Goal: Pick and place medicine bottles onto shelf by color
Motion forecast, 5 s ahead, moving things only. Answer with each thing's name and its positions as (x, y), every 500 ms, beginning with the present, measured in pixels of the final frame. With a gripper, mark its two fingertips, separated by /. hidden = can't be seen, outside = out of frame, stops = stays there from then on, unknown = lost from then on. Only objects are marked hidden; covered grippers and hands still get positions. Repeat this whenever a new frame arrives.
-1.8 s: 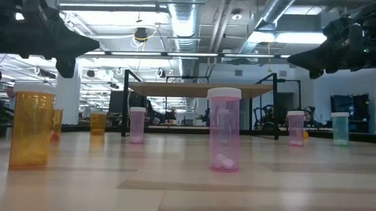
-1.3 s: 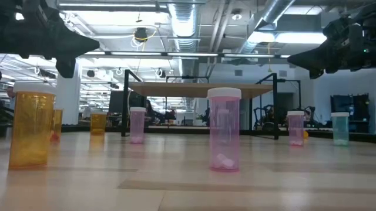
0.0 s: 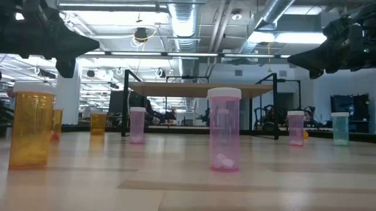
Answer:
robot's left gripper: (99, 46)/(99, 46) (99, 47)/(99, 47) (99, 47)/(99, 46) (99, 45)/(99, 45) (94, 45)/(94, 45) (98, 38)/(96, 35) (93, 49)/(89, 42) (87, 57)/(83, 50) (74, 72)/(68, 66) (66, 93)/(53, 87) (62, 104)/(48, 101)

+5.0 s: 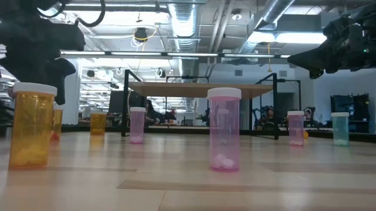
orange medicine bottle: (54, 124) (54, 124) (54, 124) (55, 123) (56, 123) (65, 114) (102, 77) (124, 64) (136, 67) (149, 70) (154, 73)
robot's left gripper: (62, 104)/(48, 101) (62, 108)/(49, 106) (63, 108)/(53, 106) (61, 113)/(54, 113) (63, 112)/(59, 111) (72, 102)/(69, 101) (111, 57)/(110, 54) (128, 52)/(128, 50) (147, 47)/(148, 46) (156, 61)/(158, 61) (151, 72)/(153, 71)

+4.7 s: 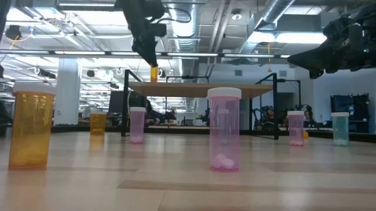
orange medicine bottle: (154, 72) (154, 74) (154, 77) (154, 79) stops
robot's left gripper: (154, 68)/(155, 67) (151, 72)/(153, 71) (154, 75)/(156, 74) (153, 75)/(155, 74) (153, 77)/(156, 76) (151, 81)/(154, 80) (150, 81)/(154, 80) (145, 64)/(148, 62) (133, 37)/(136, 33) (120, 43)/(121, 36) (115, 44)/(113, 33)

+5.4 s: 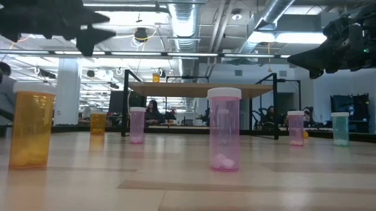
robot's left gripper: (115, 30)/(109, 17) (115, 13)/outside (118, 24)/(115, 11) (118, 12)/outside (119, 15)/outside (119, 22)/(114, 7) (119, 25)/(114, 10) (119, 27)/(114, 12) (119, 29)/(114, 14) stops
robot's right gripper: (288, 62)/(287, 62) (288, 61)/(288, 62) (287, 44)/(287, 46) (294, 3)/(292, 7) outside (291, 36)/(290, 39) (297, 75)/(295, 77) (297, 99)/(290, 102) (293, 110)/(286, 112) (303, 130)/(295, 129) (302, 132)/(295, 131)

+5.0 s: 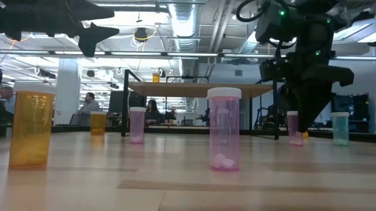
pink medicine bottle: (295, 128) (295, 128) (295, 128) (279, 110) (258, 88) (237, 70) (219, 57) (210, 49) (202, 40) (193, 34) (185, 38)
robot's left gripper: (119, 30)/(114, 16) (119, 31)/(114, 16) (119, 32)/(114, 17) (119, 32)/(114, 18) (119, 33)/(114, 18) (119, 33)/(114, 18) (119, 35)/(114, 21) (119, 35)/(114, 21) (119, 36)/(116, 22) (118, 16)/(112, 0) (115, 3)/outside
robot's right gripper: (302, 132)/(295, 131) (295, 131)/(290, 130) (294, 130)/(290, 130) (291, 126)/(287, 126) (254, 86)/(252, 89) (234, 67)/(233, 71) (214, 53)/(215, 58) (204, 48)/(205, 52) (193, 36)/(195, 41) (190, 25)/(192, 31) (184, 28)/(187, 33)

